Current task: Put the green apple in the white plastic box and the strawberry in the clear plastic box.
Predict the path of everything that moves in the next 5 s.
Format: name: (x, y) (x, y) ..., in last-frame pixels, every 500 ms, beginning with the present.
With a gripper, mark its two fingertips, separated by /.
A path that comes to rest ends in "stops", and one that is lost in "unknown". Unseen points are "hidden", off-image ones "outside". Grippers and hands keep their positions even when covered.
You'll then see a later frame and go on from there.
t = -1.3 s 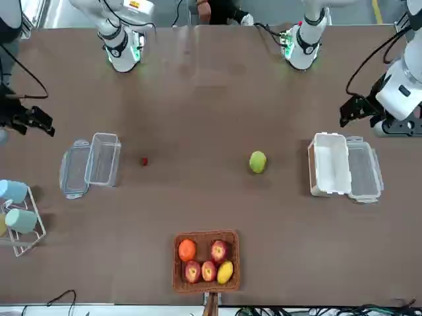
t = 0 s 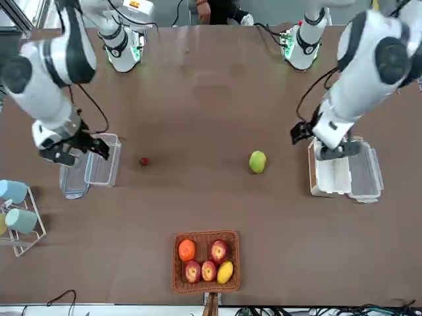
green apple: (258, 162) (258, 162) (258, 162) (258, 162) (269, 160) (288, 158) (307, 155) (317, 158) (326, 160) (330, 157) (326, 159)
left gripper: (107, 159)/(109, 151) (132, 167)/(135, 159) (146, 167)/(149, 159) (147, 164)/(151, 157) (146, 164)/(150, 157) (146, 164)/(150, 157) (146, 163)/(150, 157) (132, 159)/(135, 153) (117, 155)/(120, 148) (105, 155)/(108, 148) (103, 161)/(105, 155)
right gripper: (293, 144)/(291, 136) (269, 149)/(266, 141) (259, 158)/(254, 149) (257, 167)/(251, 157) (267, 169)/(260, 159) (283, 167)/(278, 158) (300, 165)/(297, 156) (310, 167)/(306, 159) (319, 170)/(315, 163) (325, 172)/(321, 165) (333, 161)/(330, 153)

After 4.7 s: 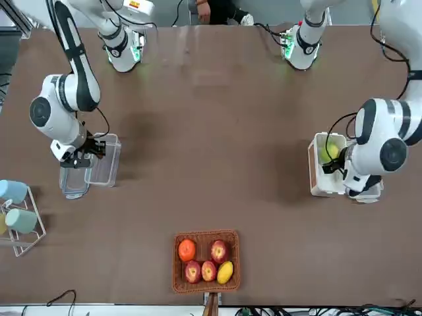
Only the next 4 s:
green apple: (330, 153) (323, 163) stops
left gripper: (102, 156)/(104, 149) (104, 164)/(105, 158) (101, 165)/(103, 159) (100, 162)/(102, 156) (99, 160)/(101, 153) (99, 158)/(100, 151) (96, 159)/(98, 152) (84, 147)/(86, 140) (71, 132)/(73, 125)
right gripper: (326, 173)/(323, 165) (338, 153)/(335, 145) (345, 131)/(344, 123) (347, 121)/(346, 114) (350, 111)/(349, 104) (352, 103)/(351, 97) (351, 104)/(350, 98) stops

